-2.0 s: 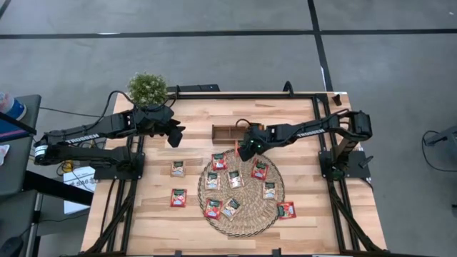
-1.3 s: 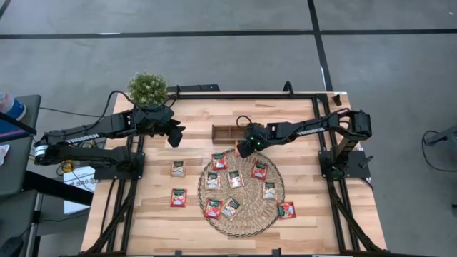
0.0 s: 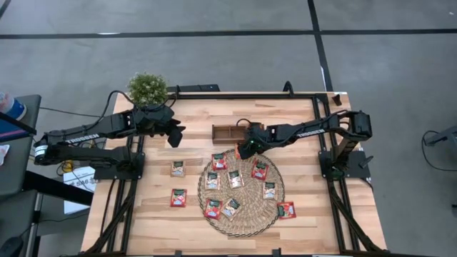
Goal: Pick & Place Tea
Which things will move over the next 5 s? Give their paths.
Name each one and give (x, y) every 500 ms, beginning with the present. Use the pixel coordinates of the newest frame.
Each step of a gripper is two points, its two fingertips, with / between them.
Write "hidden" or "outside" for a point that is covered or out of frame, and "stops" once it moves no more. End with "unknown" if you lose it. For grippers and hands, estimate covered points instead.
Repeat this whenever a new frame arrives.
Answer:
robot's right gripper: (246, 151)/(252, 148) (245, 151)/(252, 149) (246, 150)/(253, 148) (241, 154)/(248, 153) (242, 154)/(247, 153) (246, 155)/(248, 155) (248, 155)/(248, 155) (244, 154)/(246, 153) (240, 153)/(247, 150) (238, 152)/(243, 150) (237, 154)/(242, 151)

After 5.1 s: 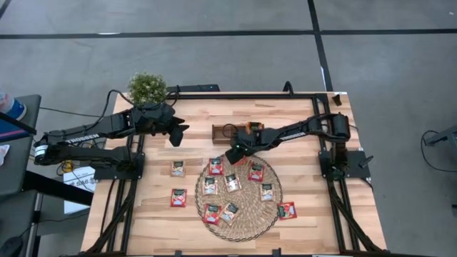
orange-red tea bag: (239, 157) (239, 157) (239, 157) (242, 148) (253, 133) stops
robot's right gripper: (236, 156)/(241, 153) (238, 155)/(241, 153) (237, 153)/(238, 152) (235, 144)/(235, 144) (258, 124)/(258, 124) (257, 123)/(257, 123) (252, 125)/(252, 125) (256, 121)/(256, 121) (255, 122)/(255, 122) (253, 122)/(255, 122) (251, 124)/(255, 123)

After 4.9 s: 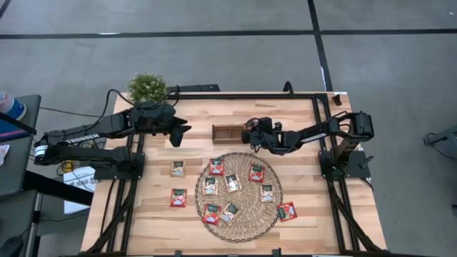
robot's left gripper: (188, 122)/(191, 126) (188, 122)/(191, 126) (188, 121)/(191, 126) (188, 122)/(191, 127) (188, 122)/(191, 127) (188, 122)/(191, 127) (188, 122)/(191, 127) (189, 122)/(192, 127) (189, 121)/(192, 126) (190, 126)/(193, 131) (190, 141)/(191, 147)
robot's right gripper: (252, 124)/(255, 123) (249, 125)/(256, 123) (247, 118)/(255, 115) (249, 118)/(253, 115) (253, 124)/(256, 121) (249, 120)/(253, 118) (254, 131)/(256, 128) (252, 135)/(255, 132) (253, 135)/(256, 132) (257, 131)/(259, 127) (279, 169)/(282, 165)

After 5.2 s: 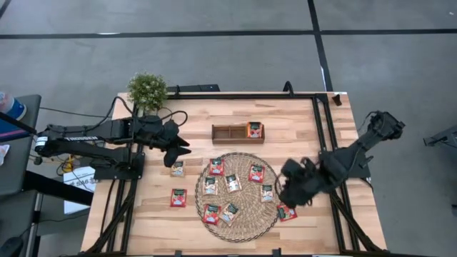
robot's left gripper: (190, 145)/(191, 151) (190, 141)/(192, 147) (195, 145)/(198, 149) (191, 157)/(195, 160) (189, 161)/(193, 164) (189, 161)/(194, 163) (191, 161)/(196, 162) stops
robot's right gripper: (283, 185)/(285, 181) (291, 204)/(292, 198) (290, 205)/(286, 201) (287, 212)/(283, 210) (284, 211)/(279, 211) (282, 215)/(277, 214) (281, 216)/(276, 216) (281, 214)/(277, 214) (281, 213)/(278, 213) stops

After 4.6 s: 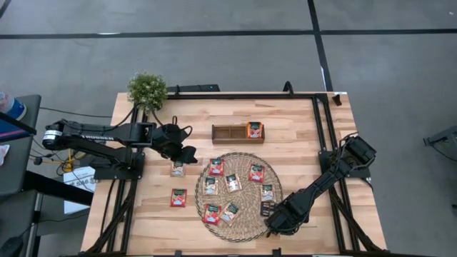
robot's left gripper: (193, 161)/(197, 162) (193, 159)/(197, 161) (194, 158)/(197, 162) (195, 152)/(197, 157) (185, 136)/(186, 143) (170, 128)/(171, 136) (171, 139)/(170, 146) stops
robot's right gripper: (279, 213)/(279, 213) (282, 213)/(282, 213) (266, 202)/(266, 202) (244, 149)/(244, 149) (236, 116)/(236, 116) (234, 110)/(234, 110) (236, 118)/(236, 118) (239, 122)/(239, 122) (237, 123)/(237, 123) (236, 124)/(236, 124) (238, 122)/(238, 120)

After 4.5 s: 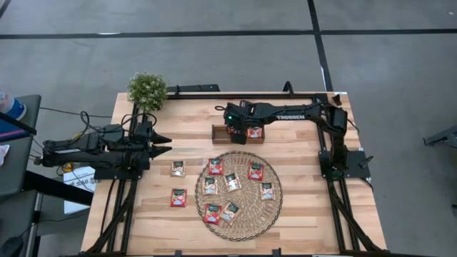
robot's right gripper: (236, 123)/(236, 123) (238, 122)/(238, 120) (237, 122)/(238, 118) (254, 154)/(254, 150) (258, 168)/(258, 164) (257, 167)/(258, 161) (254, 165)/(255, 159) (256, 168)/(257, 162) (256, 165)/(257, 164) (257, 164)/(257, 164) (253, 153)/(253, 153)

